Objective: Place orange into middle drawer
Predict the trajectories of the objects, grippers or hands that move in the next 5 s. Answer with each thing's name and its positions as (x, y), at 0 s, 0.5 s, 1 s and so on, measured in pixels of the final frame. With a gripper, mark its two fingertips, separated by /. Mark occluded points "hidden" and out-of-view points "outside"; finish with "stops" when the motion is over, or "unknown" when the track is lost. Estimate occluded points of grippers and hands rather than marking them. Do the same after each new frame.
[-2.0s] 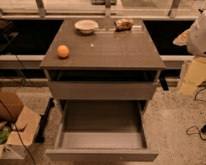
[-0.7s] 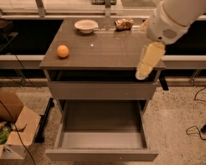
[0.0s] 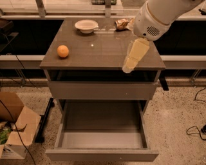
robot gripper with yellow fingers: (126, 71)/(127, 27) (113, 71)/(117, 32) (98, 69)/(102, 34) (87, 65)/(92, 34) (78, 62)/(84, 34) (74, 62)/(79, 35) (67, 61)/(73, 34) (64, 61)/(70, 36) (61, 61)/(66, 38) (61, 57)/(64, 44) (61, 56)/(62, 46)

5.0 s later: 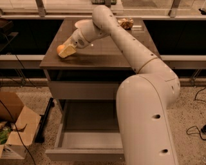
orange: (62, 51) (67, 51) (77, 49) (89, 60) (100, 83) (105, 99) (107, 106) (108, 112) (111, 119) (112, 125) (113, 132)
robot gripper with yellow fingers: (61, 56)/(62, 46) (66, 56)/(68, 46) (74, 55)/(77, 44) (86, 66)/(90, 55) (97, 89)/(100, 78) (101, 104)/(105, 94) (103, 111)/(107, 102) (105, 117)/(108, 109) (108, 123)/(111, 116) (109, 129)/(112, 122) (110, 136)/(113, 130)

